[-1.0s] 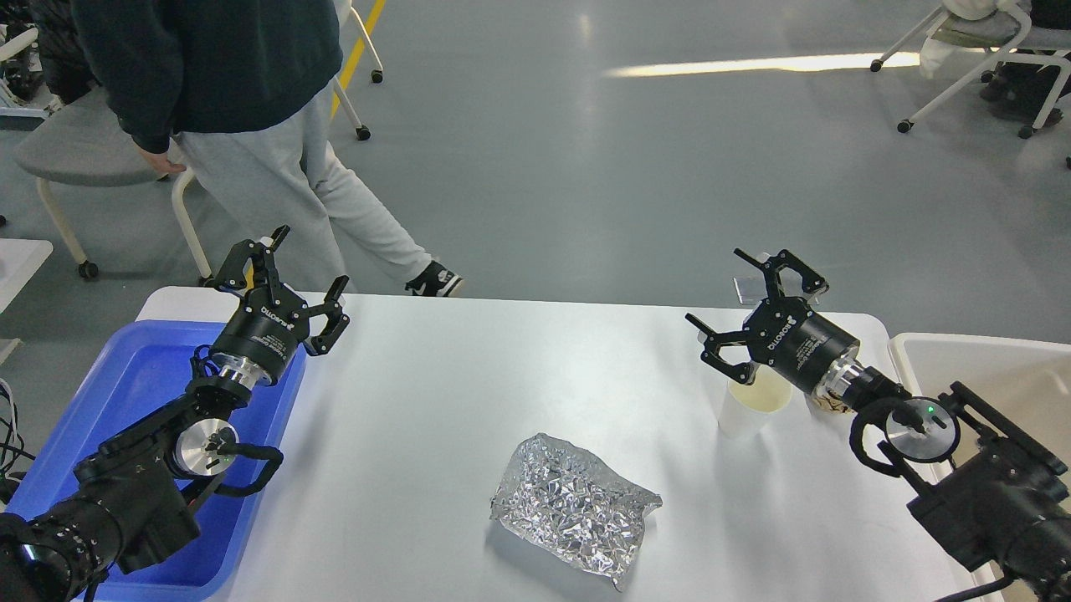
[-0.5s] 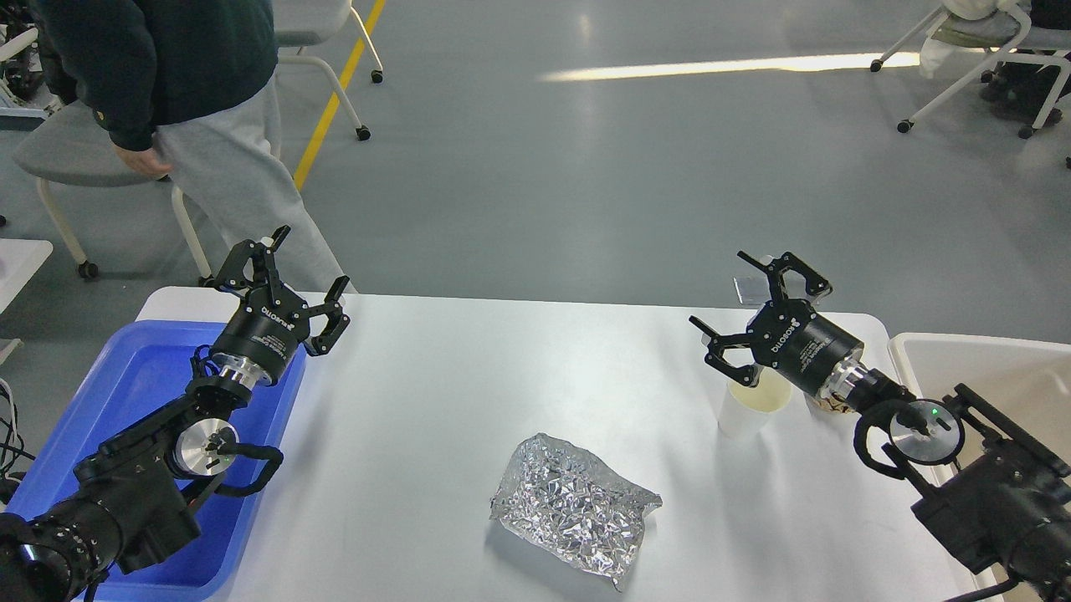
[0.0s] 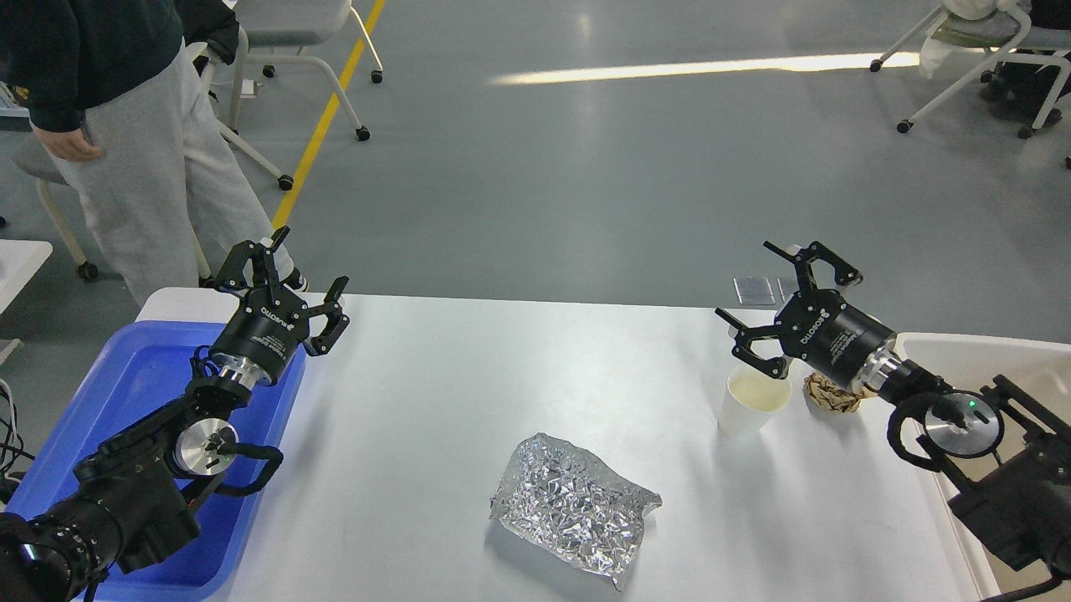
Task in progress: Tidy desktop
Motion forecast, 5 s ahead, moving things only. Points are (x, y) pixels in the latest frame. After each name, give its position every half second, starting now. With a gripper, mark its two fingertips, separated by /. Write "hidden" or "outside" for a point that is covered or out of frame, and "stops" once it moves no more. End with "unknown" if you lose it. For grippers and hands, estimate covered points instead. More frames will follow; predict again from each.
white paper cup: (751, 401) (751, 401) (751, 401) (751, 401) (751, 401) (751, 401) (751, 401) (751, 401) (750, 400) (763, 382) (811, 324)
robot's right gripper: (771, 242)/(724, 300) (785, 230)/(747, 298) (757, 265)/(764, 332) (738, 321)/(777, 368) (736, 348)/(783, 385) (743, 357)/(792, 393) (759, 368)/(807, 405) (757, 376)/(800, 411) (759, 379)/(780, 397) (780, 382)/(780, 382) (825, 326)/(825, 326)

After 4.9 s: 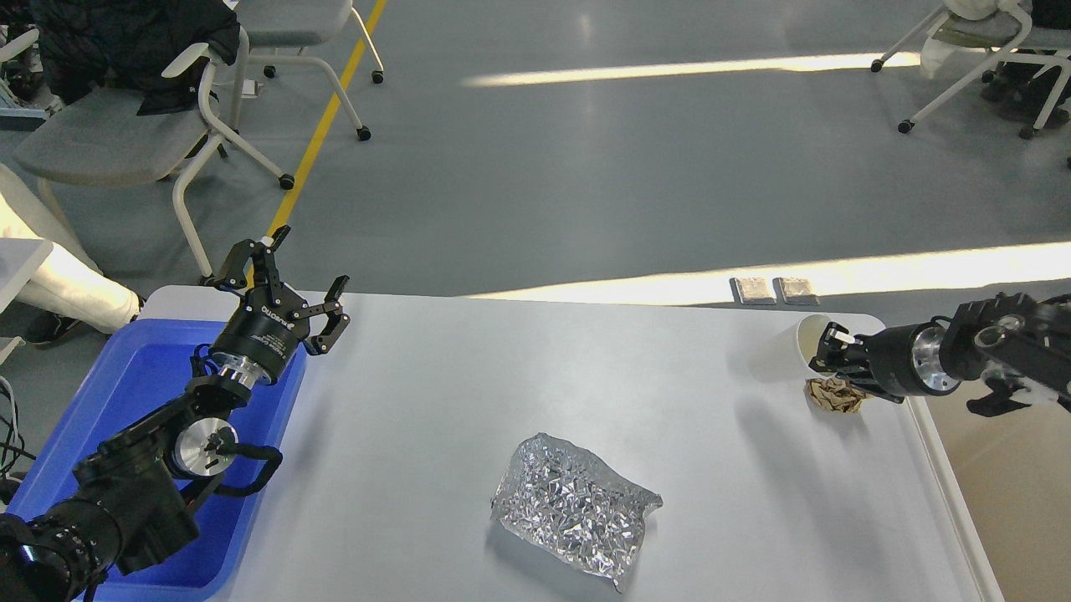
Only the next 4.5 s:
white paper cup: (792, 350) (858, 259) (1001, 193) hidden hidden hidden (1051, 478) hidden hidden hidden
robot's right gripper: (809, 351)/(809, 351) (879, 250)/(879, 250) (1063, 161)/(1063, 161) outside outside outside outside/(1062, 539) outside/(1041, 487) (1039, 295)/(993, 355) (913, 189)/(862, 254)

